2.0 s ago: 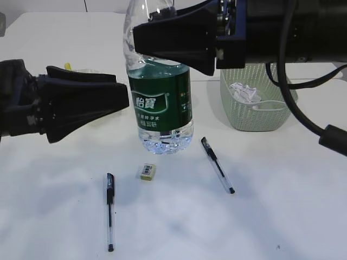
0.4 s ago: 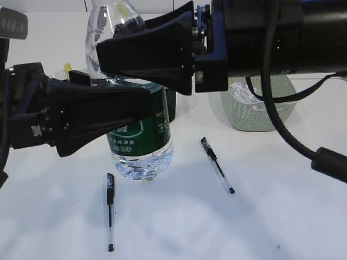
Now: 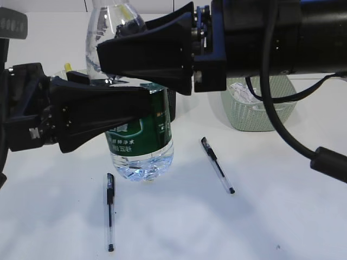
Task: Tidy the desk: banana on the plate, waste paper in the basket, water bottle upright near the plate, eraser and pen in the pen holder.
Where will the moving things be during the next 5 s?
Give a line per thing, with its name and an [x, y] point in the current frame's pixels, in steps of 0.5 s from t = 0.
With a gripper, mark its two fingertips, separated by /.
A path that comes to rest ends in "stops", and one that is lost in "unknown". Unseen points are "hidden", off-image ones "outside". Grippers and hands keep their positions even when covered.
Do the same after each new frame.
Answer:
clear water bottle with green label: [129, 89] [129, 91] [123, 90] [98, 81] [66, 75] [50, 79] [48, 85] [52, 95] [59, 109] [66, 122] [72, 123]
robot's left gripper: [142, 96]/[145, 103] [142, 98]/[145, 105] [140, 103]/[146, 113] [108, 89]/[116, 95] [72, 84]/[81, 89] [56, 91]/[66, 96] [55, 92]/[66, 97] [46, 84]/[59, 88] [63, 89]/[75, 97] [70, 121]/[82, 128] [76, 128]/[87, 134]
robot's right gripper: [103, 54]/[118, 41] [104, 56]/[122, 41] [110, 70]/[130, 51] [114, 74]/[137, 56] [162, 121]/[183, 101] [243, 147]/[270, 129] [322, 131]/outside [331, 133]/outside stops

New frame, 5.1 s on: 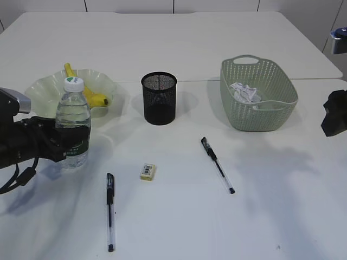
robot's left gripper: [77, 126]/[88, 133] [80, 128]/[91, 134] [82, 130]/[94, 137] [82, 130]/[95, 138] [78, 136]/[93, 146] [76, 142]/[93, 154] [71, 129]/[89, 141] [64, 107]/[83, 121] [53, 77]/[74, 92] [17, 56]/[44, 63] outside

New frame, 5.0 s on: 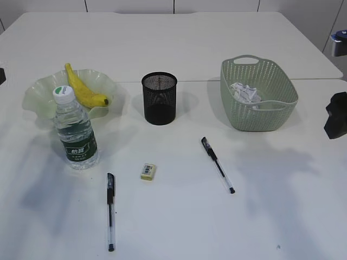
robot's left gripper: outside/[0, 74] outside outside outside outside outside outside outside stops
robot's right gripper: [334, 133]/outside [334, 133]/outside [322, 139]/outside [255, 141]/[280, 127] [172, 131]/[194, 116] [149, 148]/[166, 131] [138, 157]/[147, 136] [136, 164]/[143, 143] [139, 172]/[145, 151] [141, 180]/[147, 159] [145, 177]/[151, 158]

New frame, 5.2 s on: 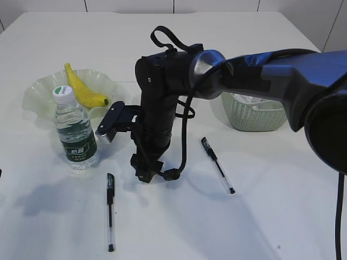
robot's right gripper: [146, 177]/[152, 157] [146, 177]/[152, 158] [146, 180]/[153, 161] [146, 180]/[152, 164] [146, 178]/[151, 166] [146, 176]/[152, 164] [143, 157]/[149, 145] [151, 120]/[157, 109] [161, 88]/[168, 78] [154, 59]/[162, 49] [154, 68]/[162, 58]

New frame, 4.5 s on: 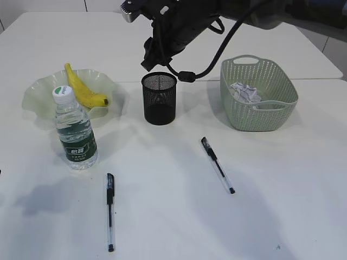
robot's right gripper: [153, 59]/[162, 49] [154, 68]/[162, 58] [155, 68]/[166, 56] [155, 74]/[169, 59] [183, 88]/[202, 78] [183, 75]/[206, 68] [201, 140]/[224, 132] [219, 148]/[242, 141] [213, 142]/[234, 137] [209, 151]/[229, 147] [209, 160]/[228, 156]

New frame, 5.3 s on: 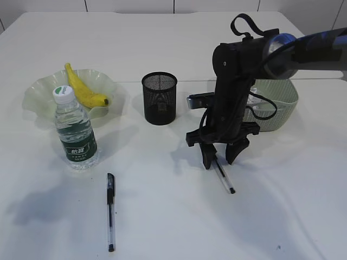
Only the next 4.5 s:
robot's right gripper: [208, 165]/[228, 160] [209, 164]/[226, 161] [212, 164]/[223, 161] [213, 163]/[222, 162] [216, 162]/[218, 162] [216, 162]/[218, 162] [216, 159]/[216, 159] [211, 161]/[221, 158] [206, 162]/[222, 159] [207, 164]/[222, 161]

